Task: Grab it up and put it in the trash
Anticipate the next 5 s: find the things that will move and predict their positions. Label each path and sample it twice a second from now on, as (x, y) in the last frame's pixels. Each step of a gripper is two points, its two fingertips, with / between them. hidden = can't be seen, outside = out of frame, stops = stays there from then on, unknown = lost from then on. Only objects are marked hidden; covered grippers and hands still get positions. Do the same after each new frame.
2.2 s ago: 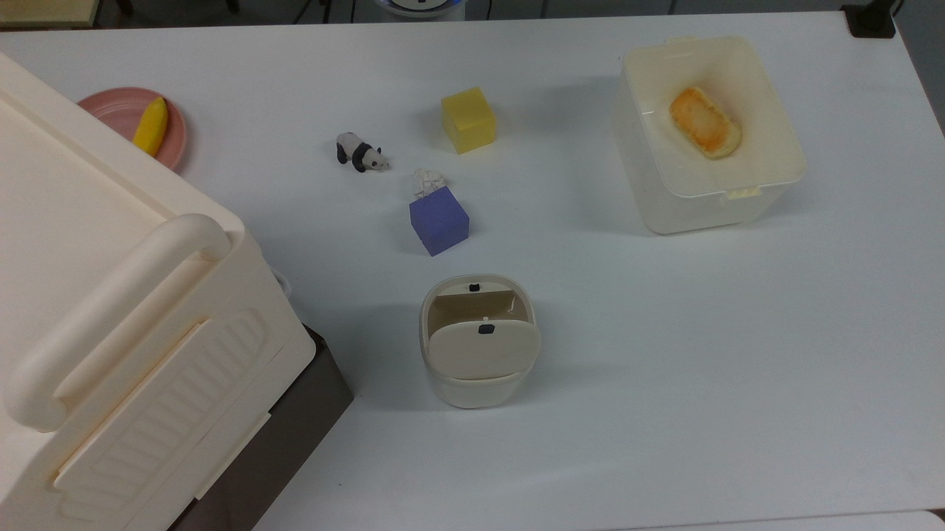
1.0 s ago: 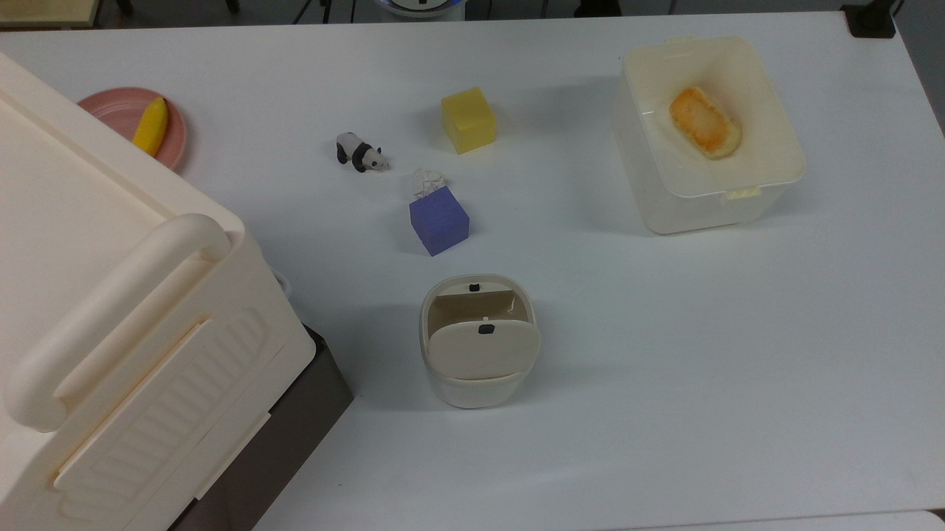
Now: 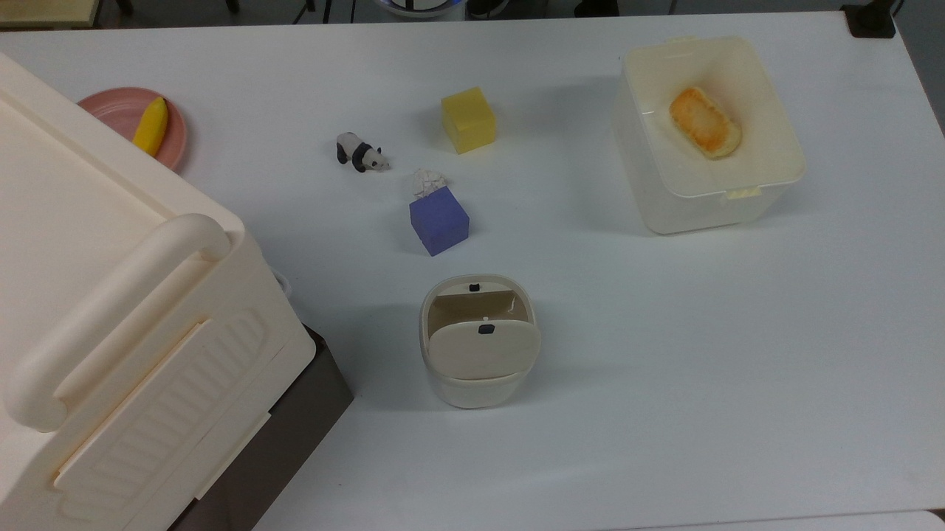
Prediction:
gripper: (314, 9)/(402, 6) (314, 10)/(402, 8) (330, 20)/(417, 15) (340, 22)/(426, 15) (339, 22)/(425, 15) (341, 27)/(426, 19) (378, 90)/(451, 79) (395, 88)/(460, 76) (393, 125)/(452, 112) (383, 154)/(437, 133) (378, 163)/(429, 138)

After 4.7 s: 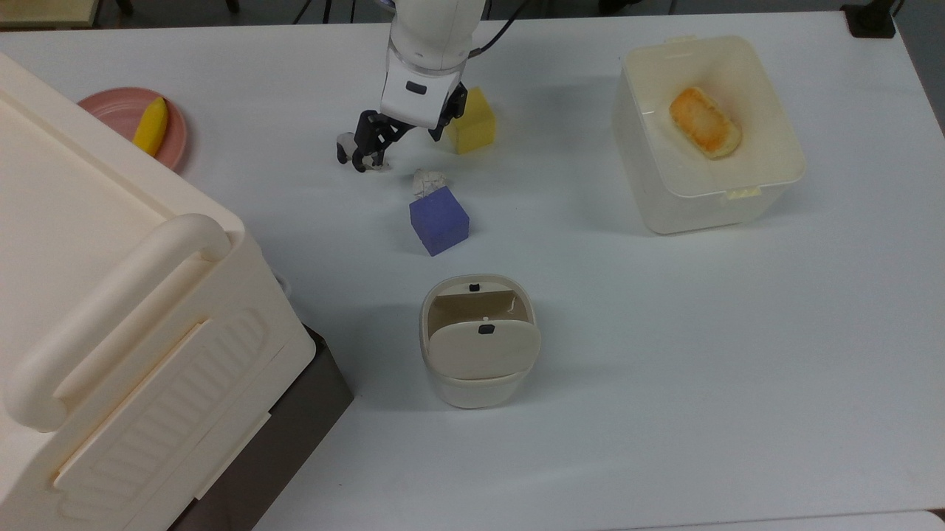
crumpled white paper ball: (428, 184) (428, 184) (428, 184) (428, 184) (428, 184) (428, 184) (428, 184) (429, 184) (430, 183) (430, 183) (423, 157)
gripper: (380, 157)/(432, 134) (378, 165)/(427, 138) (382, 170)/(425, 139) (399, 170)/(440, 138) (404, 172)/(442, 137) (398, 187)/(433, 149) (402, 191)/(434, 153) (412, 192)/(441, 152) (421, 181)/(427, 171) (421, 180)/(427, 173) (411, 156)/(417, 149)

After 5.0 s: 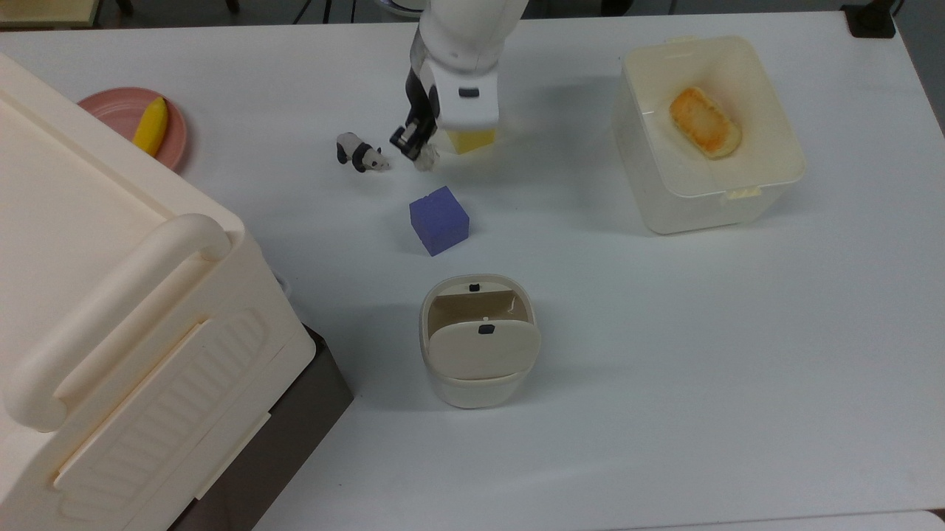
crumpled white paper ball: (422, 155) (445, 105) (466, 159) (459, 232) (458, 267) (464, 276) hidden hidden hidden hidden hidden
gripper: (411, 153)/(416, 146) (428, 97)/(435, 91) (450, 148)/(461, 144) (443, 226)/(454, 222) (439, 261)/(451, 257) (438, 273)/(469, 262) (422, 276)/(493, 250) (421, 273)/(494, 248) (388, 211)/(467, 189) (353, 108)/(436, 94) (348, 8)/(432, 6)

